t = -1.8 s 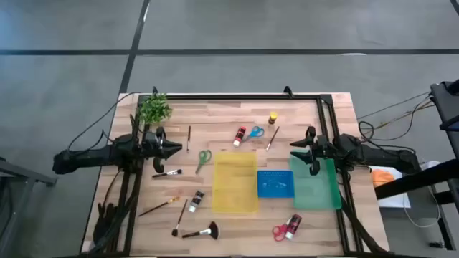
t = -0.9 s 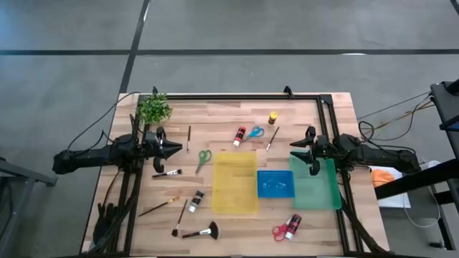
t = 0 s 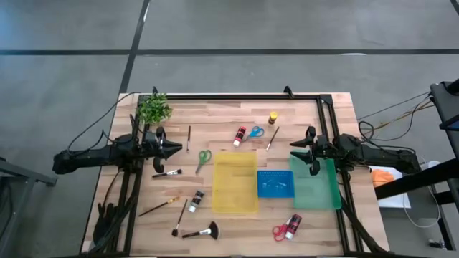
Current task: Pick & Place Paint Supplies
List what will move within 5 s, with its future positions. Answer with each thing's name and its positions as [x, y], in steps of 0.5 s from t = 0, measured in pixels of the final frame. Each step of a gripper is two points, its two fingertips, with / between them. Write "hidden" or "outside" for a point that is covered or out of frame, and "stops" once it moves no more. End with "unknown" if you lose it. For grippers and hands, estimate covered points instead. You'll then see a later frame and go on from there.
robot's left gripper: [183, 146]/[183, 149] [183, 146]/[183, 149] [183, 146]/[183, 149] [183, 145]/[183, 147] [179, 142]/[178, 143] [144, 128]/[142, 130] [160, 107]/[160, 117] [178, 137]/[172, 150] [178, 131]/[174, 144] [179, 131]/[176, 145] [179, 135]/[174, 149]
robot's right gripper: [290, 152]/[290, 145] [290, 151]/[290, 144] [312, 122]/[308, 119] [371, 115]/[362, 106] [390, 112]/[379, 99] [347, 124]/[333, 115] [305, 128]/[298, 121] [309, 179]/[305, 173] [303, 221]/[299, 216] [293, 251]/[287, 243] outside

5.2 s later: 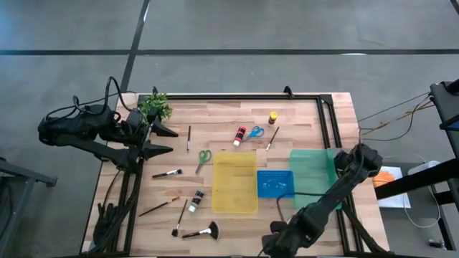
pink scissors: hidden hidden hidden hidden [281, 230] [281, 230] [281, 230] [281, 230] [284, 229] [289, 223] [291, 212]
magenta paint bottle: hidden [293, 226] [293, 226] [293, 226] [293, 226] [294, 226] [295, 227] hidden [312, 252] stops
robot's right gripper: outside [276, 254]/[274, 244] [278, 245]/[278, 236] [278, 250]/[278, 241] [279, 250]/[279, 241] [278, 247]/[279, 239] [280, 241]/[280, 237] [278, 241]/[278, 239] [279, 238]/[279, 237] [279, 237]/[279, 237] [277, 223]/[277, 223]

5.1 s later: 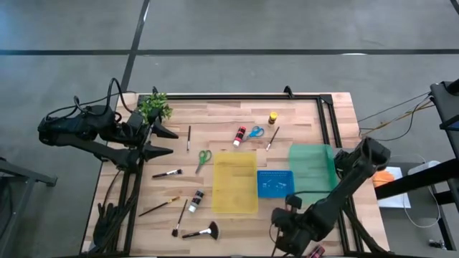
pink scissors: [292, 210] [296, 188] hidden hidden hidden hidden hidden [305, 178] stops
robot's left gripper: [179, 137]/[174, 152] [179, 138]/[173, 153] [179, 138]/[173, 153] [179, 139]/[173, 153] [179, 139]/[173, 153] [179, 138]/[173, 153] [182, 144]/[177, 158] [196, 150]/[200, 159] [202, 146]/[204, 150] [206, 143]/[205, 148] [210, 148]/[208, 153]
robot's right gripper: [276, 222]/[276, 222] [282, 194]/[282, 194] [301, 182]/[301, 182] [301, 174]/[301, 174] [299, 173]/[305, 171] [275, 183]/[280, 177] [265, 178]/[268, 168] [271, 159]/[274, 148] [275, 153]/[278, 142] [278, 151]/[280, 139] [278, 150]/[281, 139]

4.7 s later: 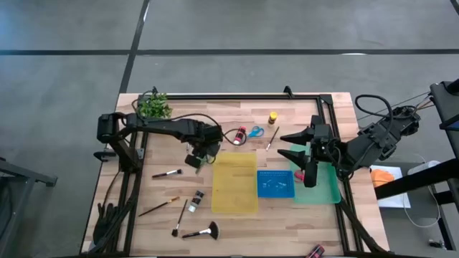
green scissors: [203, 160] [203, 160] [203, 160] [203, 160] [203, 160] [201, 164] [195, 168] stops
robot's left gripper: [207, 148]/[205, 153] [212, 147]/[209, 152] [210, 148]/[207, 152] [209, 149]/[207, 154] [210, 151]/[207, 155] [206, 156]/[206, 156] [196, 158]/[196, 158] [195, 157]/[195, 157] [197, 160]/[197, 160] [197, 160]/[196, 161] [197, 164]/[197, 164]

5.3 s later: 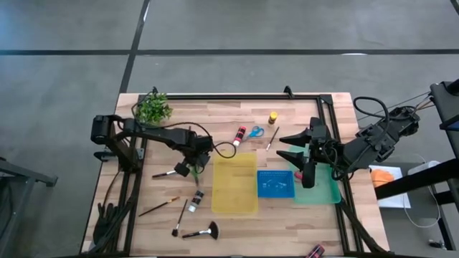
green scissors: [194, 173] [195, 171] [196, 171] [196, 170] [196, 169] [197, 167] [198, 163] [202, 155] [206, 144] [209, 143] [209, 143]
robot's left gripper: [196, 164]/[196, 164] [195, 160]/[195, 160] [195, 159]/[195, 159] [195, 159]/[195, 159] [195, 158]/[195, 158] [195, 156]/[195, 156] [196, 152]/[196, 152] [199, 143]/[199, 143] [203, 135]/[203, 135] [204, 134]/[204, 134] [205, 139]/[204, 144]
robot's right gripper: [277, 151]/[280, 140] [277, 151]/[280, 140] [277, 151]/[280, 140] [277, 151]/[280, 140] [277, 150]/[280, 139] [262, 162]/[264, 153] [251, 163]/[252, 156] [247, 155]/[248, 148] [248, 150]/[250, 144] [242, 140]/[244, 135] [243, 135]/[244, 130]

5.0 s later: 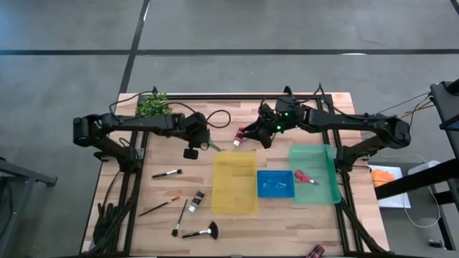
robot's left gripper: [205, 139]/[204, 143] [207, 139]/[205, 145] [205, 140]/[203, 148] [208, 139]/[204, 149] [207, 143]/[205, 147] [205, 144]/[205, 147] [203, 145]/[202, 148] [207, 147]/[207, 148] [209, 145]/[206, 152] [207, 144]/[204, 150] [205, 148]/[204, 151]

